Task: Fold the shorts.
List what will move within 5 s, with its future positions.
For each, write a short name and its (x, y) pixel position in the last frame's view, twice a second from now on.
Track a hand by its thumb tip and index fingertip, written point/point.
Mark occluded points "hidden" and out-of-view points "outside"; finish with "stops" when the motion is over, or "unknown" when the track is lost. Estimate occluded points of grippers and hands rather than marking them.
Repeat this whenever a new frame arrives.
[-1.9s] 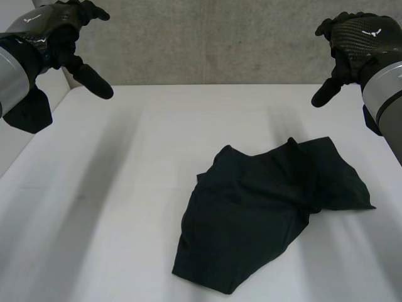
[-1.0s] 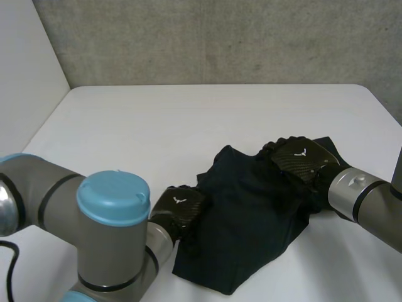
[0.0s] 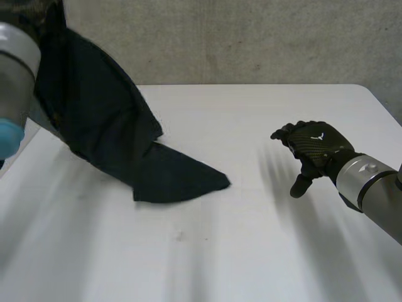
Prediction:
dark green shorts: (113, 129) (155, 157) (198, 184) (218, 178) (243, 186) (254, 196) (261, 204) (265, 204) (267, 198) (272, 194) (276, 192)
left gloved robot hand: (55, 53)/(62, 31) (88, 103)/(100, 67) (120, 152)/(139, 102) (146, 186)/(164, 157) (249, 212)/(262, 172) (233, 202)/(247, 155) (184, 182)/(198, 132) (163, 180)/(177, 129) (161, 188)/(174, 139) (186, 200)/(198, 148) (204, 196)/(214, 153)
right gloved robot hand: (295, 194)/(272, 137) (286, 200)/(262, 145) (278, 206)/(252, 154) (281, 145)/(270, 117) (292, 111)/(278, 74) (277, 156)/(259, 105) (255, 218)/(236, 153) (250, 236)/(231, 176) (256, 225)/(240, 181) (284, 200)/(268, 164) (305, 182)/(288, 149)

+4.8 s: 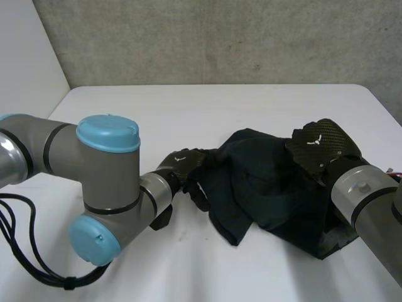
dark green shorts: (276, 192) (274, 191) (272, 190) (269, 190) (266, 189) (261, 188) (233, 103) (194, 79) (187, 119) (201, 149) (214, 180)
left gloved robot hand: (206, 208)/(217, 154) (200, 176)/(208, 150) (191, 157)/(198, 147) (179, 156)/(187, 145) (167, 155)/(176, 143) (160, 156)/(170, 143) outside outside outside outside (176, 211)/(192, 148)
right gloved robot hand: (305, 182)/(288, 150) (307, 182)/(289, 147) (306, 183)/(289, 143) (303, 186)/(285, 137) (299, 189)/(281, 131) (299, 180)/(285, 136) outside outside outside outside (309, 214)/(278, 160)

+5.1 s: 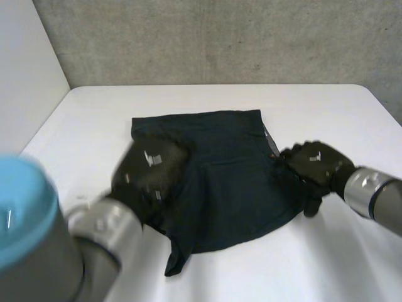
dark green shorts: (217, 186) (217, 186) (217, 187) (217, 187) (217, 187) (218, 186) (220, 197) (218, 210) stops
left gloved robot hand: (176, 211)/(192, 148) (176, 267)/(190, 223) (152, 242)/(168, 191) (137, 231)/(153, 177) (152, 268)/(168, 228) (153, 255)/(166, 226) (138, 261)/(150, 233) (131, 257)/(142, 217) (146, 274)/(157, 231) (157, 296)/(169, 257) (162, 296)/(175, 262)
right gloved robot hand: (309, 214)/(278, 160) (309, 215)/(291, 179) (313, 213)/(298, 185) (315, 211)/(303, 189) (312, 212)/(301, 191) (312, 211)/(301, 190) (320, 227)/(302, 204) (318, 235)/(299, 209) (310, 227)/(293, 201) (307, 227)/(291, 201) (305, 229)/(289, 202)

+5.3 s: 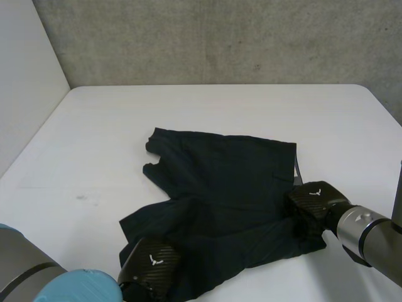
dark green shorts: (217, 211) (217, 209) (217, 206) (221, 198) (220, 190) (213, 150) (209, 143) (211, 142) (221, 150) (230, 159) (231, 166)
left gloved robot hand: (165, 296)/(179, 264) (163, 283)/(177, 258) (129, 230)/(146, 198) (150, 180)/(163, 160) (140, 176)/(154, 152) (134, 109)/(142, 93) (129, 149)/(136, 131) (133, 165)/(139, 146) (149, 144)/(156, 127) (165, 124)/(172, 108) (171, 139)/(180, 92)
right gloved robot hand: (305, 230)/(288, 203) (306, 225)/(290, 198) (320, 239)/(300, 213) (307, 203)/(288, 181) (306, 191)/(288, 170) (301, 129)/(289, 109) (281, 158)/(268, 137) (275, 171)/(262, 150) (290, 158)/(278, 140) (305, 144)/(294, 130) (309, 151)/(299, 122)

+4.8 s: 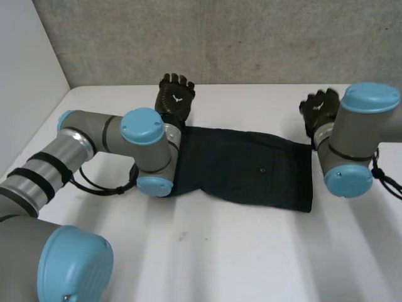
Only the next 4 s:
dark green shorts: (234, 167) (227, 166) (236, 169) (237, 174) (256, 177) (262, 179) (261, 179) (243, 177) (225, 182)
left gloved robot hand: (183, 128)/(192, 86) (154, 155)/(163, 101) (129, 168)/(135, 108) (124, 152)/(127, 87) (142, 129)/(146, 59) (151, 136)/(156, 66) (154, 146)/(162, 79) (153, 140)/(160, 71) (155, 116)/(161, 42)
right gloved robot hand: (310, 137)/(301, 106) (306, 171)/(296, 146) (323, 187)/(313, 166) (242, 173)/(224, 143) (273, 141)/(256, 105) (319, 161)/(306, 133) (336, 184)/(324, 164) (263, 171)/(240, 139) (223, 189)/(181, 141)

